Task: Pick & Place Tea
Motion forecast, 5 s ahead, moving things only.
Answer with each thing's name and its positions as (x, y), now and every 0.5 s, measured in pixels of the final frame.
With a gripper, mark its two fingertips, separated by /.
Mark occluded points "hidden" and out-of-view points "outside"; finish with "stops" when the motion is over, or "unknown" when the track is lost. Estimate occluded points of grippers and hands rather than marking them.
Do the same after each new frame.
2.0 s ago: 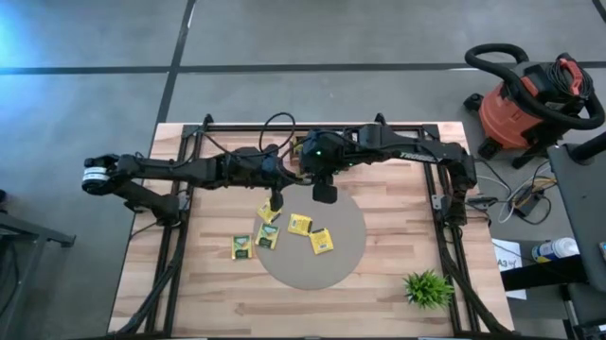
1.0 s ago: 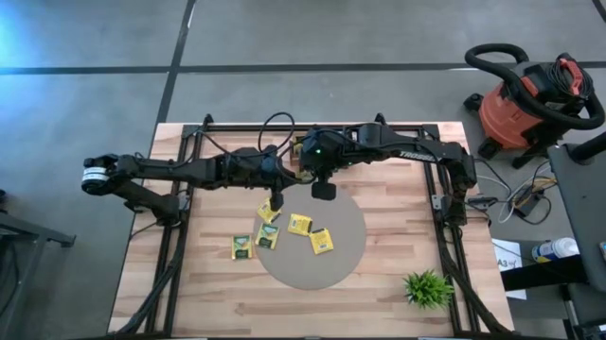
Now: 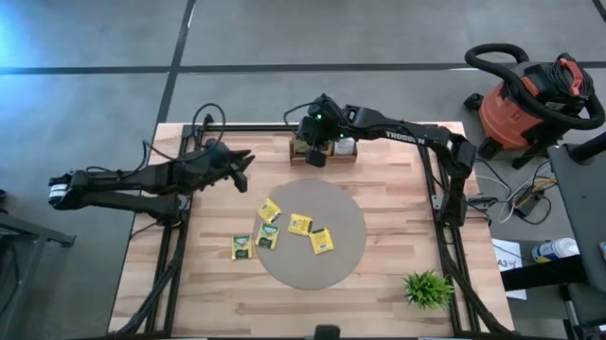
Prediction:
robot's left gripper: (251, 151)/(254, 155) (250, 146)/(254, 149) (253, 145)/(257, 148) (253, 145)/(257, 148) (253, 148)/(257, 151) (252, 151)/(256, 155) (260, 170)/(263, 172) (270, 187)/(273, 188) (288, 216)/(290, 219) (305, 233)/(306, 237) (311, 246)/(311, 250)
robot's right gripper: (302, 141)/(302, 141) (302, 143)/(302, 143) (301, 149)/(301, 149) (302, 146)/(302, 144) (297, 134)/(298, 129) (307, 175)/(308, 171) (318, 207)/(318, 204) (329, 236)/(330, 233) (326, 233)/(329, 231) (325, 238)/(329, 237) (326, 243)/(331, 241)

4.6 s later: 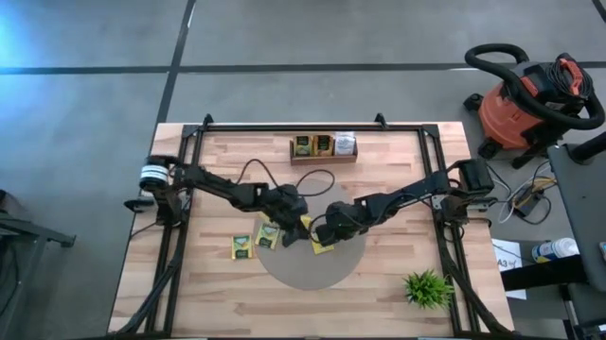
yellow tea bag: (321, 241) (321, 241) (321, 240) (323, 231) (330, 199) (334, 177) (332, 170) (330, 163) (330, 159) stops
robot's left gripper: (308, 235)/(308, 239) (313, 247)/(313, 251) (316, 247)/(317, 251) (319, 242)/(319, 246) (317, 193)/(319, 196) (313, 176)/(313, 175) (303, 175)/(304, 172) (306, 169)/(306, 165) (307, 159)/(307, 154) (320, 159)/(320, 154) (322, 156)/(322, 151)
robot's right gripper: (326, 240)/(330, 239) (325, 243)/(330, 241) (324, 242)/(328, 240) (324, 235)/(324, 235) (343, 201)/(343, 201) (332, 180)/(332, 180) (331, 172)/(331, 172) (332, 166)/(332, 166) (331, 158)/(331, 158) stops

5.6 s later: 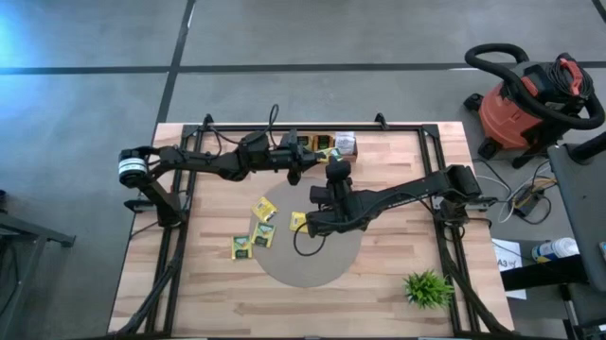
yellow tea bag: (329, 156) (328, 154) (317, 130) (309, 132) (301, 140) (303, 143) (298, 145) stops
robot's left gripper: (325, 156)/(325, 156) (323, 149)/(323, 149) (313, 126)/(313, 126) (298, 146)/(298, 146) (294, 137)/(294, 137) (295, 140)/(295, 140) (290, 150)/(290, 150) (292, 149)/(292, 149) (292, 143)/(292, 147) (288, 138)/(289, 143) (263, 181)/(264, 186)
robot's right gripper: (331, 157)/(331, 157) (330, 161)/(330, 161) (328, 166)/(329, 165) (338, 182)/(344, 178) (351, 182)/(356, 178) (361, 188)/(364, 185) (367, 184)/(370, 182) (370, 185)/(373, 182) (369, 185)/(372, 182) (367, 185)/(370, 182) (339, 195)/(342, 193)

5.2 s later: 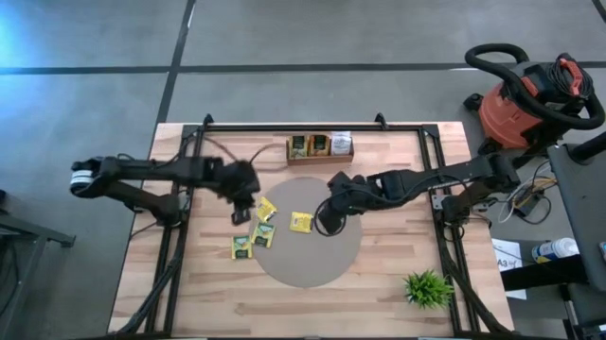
yellow and green tea bag: (241, 247) (241, 247) (241, 247) (247, 238) (252, 228) (254, 222) (251, 224) (248, 225) (254, 219) stops
yellow and green tea bag: (263, 234) (263, 234) (263, 234) (265, 231) (268, 228) (269, 226) stops
robot's left gripper: (255, 200)/(256, 205) (232, 241)/(232, 245) (241, 251)/(241, 255) (245, 231)/(246, 235) (244, 224)/(247, 225) (255, 216)/(258, 218) (246, 216)/(248, 220) (236, 222)/(239, 224) (242, 217)/(246, 218) stops
robot's right gripper: (326, 205)/(328, 203) (324, 219)/(326, 217) (325, 225)/(328, 224) (324, 219)/(327, 217) (323, 207)/(325, 206) (324, 203)/(326, 202) (321, 209)/(324, 208) (305, 225)/(307, 224) (273, 225)/(276, 224) (256, 228)/(264, 225) (270, 232)/(278, 227)

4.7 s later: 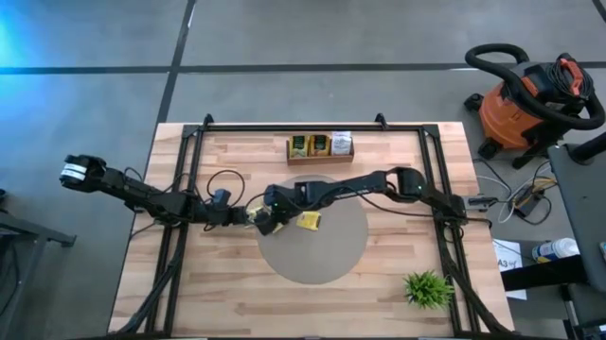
robot's left gripper: (241, 218)/(245, 218) (242, 218)/(245, 218) (247, 216)/(250, 216) (250, 214)/(253, 214) (252, 214)/(255, 215) (251, 217)/(254, 217) (256, 213)/(258, 213) (248, 218)/(251, 219) (248, 219)/(251, 220) (254, 216)/(257, 217) (254, 218)/(257, 219)
robot's right gripper: (261, 228)/(268, 224) (270, 230)/(277, 225) (266, 219)/(274, 215) (262, 216)/(270, 212) (263, 214)/(269, 211) (266, 212)/(266, 212) (277, 198)/(277, 198) (274, 200)/(275, 199) (270, 211)/(275, 208) stops

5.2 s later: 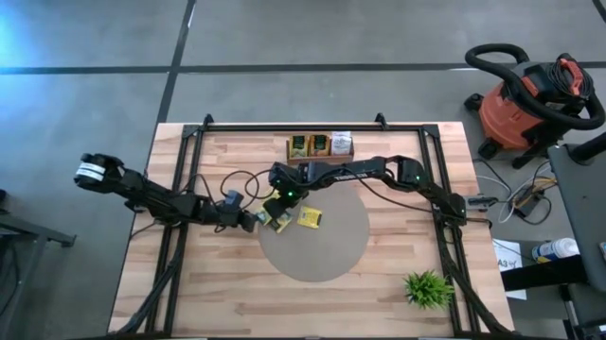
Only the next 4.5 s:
yellow and green tea bag: (265, 214) (269, 215) (273, 210) (292, 167) (296, 150) (296, 149) (296, 148) (292, 143) (290, 138) (292, 150)
robot's left gripper: (255, 219)/(258, 220) (258, 220)/(261, 221) (261, 218)/(264, 219) (261, 196)/(263, 197) (259, 192)/(261, 193) (258, 189)/(260, 190) (257, 187)/(259, 188) stops
robot's right gripper: (271, 214)/(277, 210) (272, 212)/(276, 209) (273, 208)/(273, 208) (295, 165)/(295, 165) (305, 140)/(305, 139) (303, 147)/(303, 147) (308, 147)/(308, 147) (300, 142)/(300, 142) (297, 142)/(297, 142) (309, 148)/(309, 148)

